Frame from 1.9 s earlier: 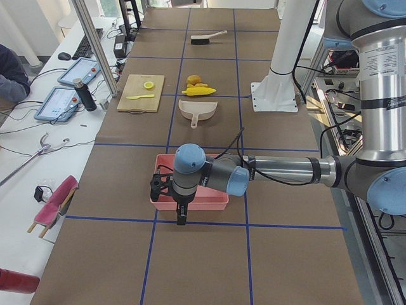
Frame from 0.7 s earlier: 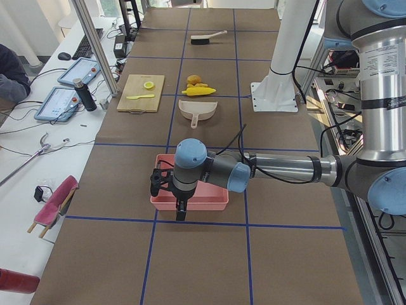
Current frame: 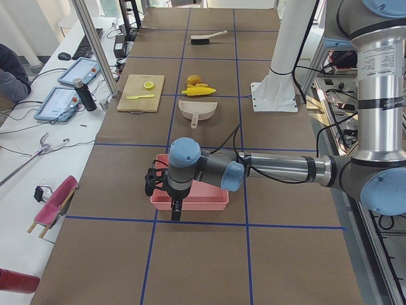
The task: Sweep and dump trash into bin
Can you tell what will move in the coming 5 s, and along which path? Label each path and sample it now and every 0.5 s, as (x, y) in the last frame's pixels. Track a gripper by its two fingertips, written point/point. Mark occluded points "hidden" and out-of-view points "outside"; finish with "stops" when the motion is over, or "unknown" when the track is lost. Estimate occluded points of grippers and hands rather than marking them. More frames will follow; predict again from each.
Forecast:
beige hand brush with black bristles: (206, 38) (206, 38) (206, 38) (206, 38) (206, 38) (206, 38) (206, 38) (206, 38) (206, 38) (202, 38) (197, 38)
robot's left gripper: (175, 216)/(177, 194) (167, 194)/(173, 174) (175, 152)/(186, 138) (178, 141)/(193, 131) (178, 142)/(196, 139) (175, 142)/(193, 139) (181, 127)/(199, 127) (188, 122)/(204, 123) stops
robot's right gripper: (198, 6)/(200, 1) (197, 7)/(199, 3) (199, 12)/(200, 8) (213, 24)/(212, 19) (221, 29)/(220, 24) (222, 33)/(222, 28) (221, 38)/(220, 33) (221, 41)/(221, 36) (222, 41)/(222, 39) (220, 38)/(220, 37) (213, 33)/(213, 32)

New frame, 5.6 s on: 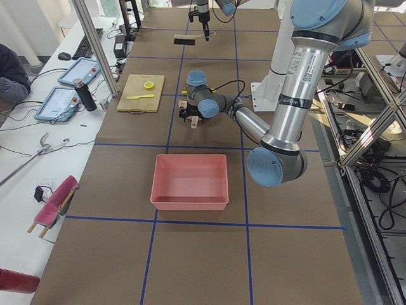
beige hand brush with black bristles: (191, 39) (195, 46) (199, 54) (199, 64) (199, 73) (201, 80) (202, 86) (202, 90) (203, 91) (203, 93) (197, 78)
yellow corn cob: (199, 91) (199, 91) (199, 91) (199, 91) (200, 92) (202, 95) (205, 97) (206, 99) hidden hidden hidden
brown potato: hidden hidden hidden hidden (194, 82) (194, 88) (193, 94) (192, 99) (189, 101) (187, 104) (186, 103)
robot's left gripper: (186, 121)/(201, 122) (186, 123)/(201, 123) (188, 123)/(203, 123) (189, 122)/(204, 123) (189, 122)/(204, 123) (190, 125)/(205, 125) (190, 126)/(206, 126) (190, 126)/(206, 127) (191, 128)/(206, 128) (193, 129)/(204, 129) (199, 128)/(199, 128)
robot's right gripper: (210, 42)/(209, 41) (213, 48)/(212, 45) (217, 54)/(216, 51) (216, 66)/(215, 63) (218, 75)/(217, 72) (218, 82)/(218, 80) (218, 88)/(218, 86) (221, 96)/(221, 94) (222, 99)/(222, 97) (222, 98)/(222, 96) (218, 90)/(219, 88)

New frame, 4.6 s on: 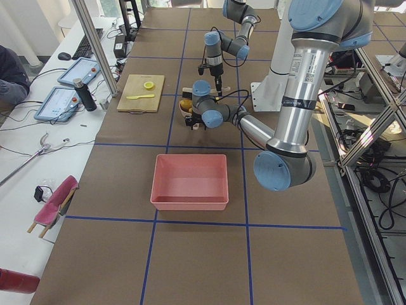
beige hand brush with black bristles: (203, 93) (196, 74) (188, 56) (187, 41) (191, 36) (198, 38) (202, 41) (202, 43) stops
beige dustpan: (198, 112) (198, 111) (197, 111) (195, 107) (195, 118) (198, 141) (198, 167) (192, 202) (189, 205) (193, 182) (199, 158)
yellow corn cob: hidden hidden hidden hidden hidden hidden (208, 153) (203, 187) (198, 187) (192, 183) (186, 180)
brown potato: (187, 104) (186, 103) (186, 102) (185, 97) (183, 109) (182, 134) (180, 162) (174, 195) (170, 196) (170, 187) (170, 178)
tan ginger root: (195, 107) (195, 107) (195, 106) (194, 102) (194, 112) (196, 133) (196, 157) (191, 190) (186, 194) stops
robot's left gripper: (193, 128)/(204, 129) (199, 128)/(199, 128) (198, 127)/(199, 127) (199, 122)/(199, 122) (200, 130)/(200, 130) (216, 161)/(216, 161) (226, 193)/(227, 192) (223, 220)/(223, 220) (218, 216)/(218, 216) (215, 191)/(216, 191) (212, 179)/(213, 179)
robot's right gripper: (221, 97)/(221, 95) (216, 86)/(217, 85) (206, 63)/(207, 62) (205, 46)/(206, 45) (212, 38)/(212, 37) (220, 39)/(220, 38) (220, 42)/(220, 41) (219, 44)/(219, 43) (219, 47)/(219, 45) (219, 48)/(219, 44) (216, 44)/(216, 39)

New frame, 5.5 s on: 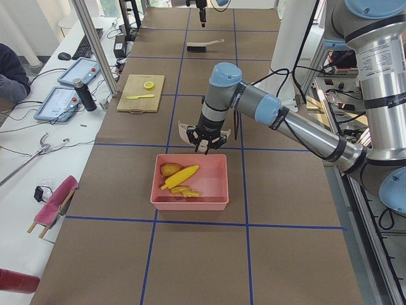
beige dustpan: (204, 135) (201, 120) (199, 111) (199, 112) (200, 118) stops
robot's left gripper: (201, 152)/(201, 152) (195, 134)/(195, 134) (196, 126)/(196, 126) (190, 118)/(196, 120) (184, 115)/(201, 120) (177, 138)/(193, 133) (178, 187)/(189, 172) (189, 225)/(193, 203) (181, 224)/(181, 201) (181, 223)/(181, 200) (179, 220)/(179, 196)
robot's right gripper: (206, 29)/(207, 24) (199, 11)/(200, 6) (200, 4)/outside (200, 7)/(201, 1) (199, 11)/(199, 5) stops

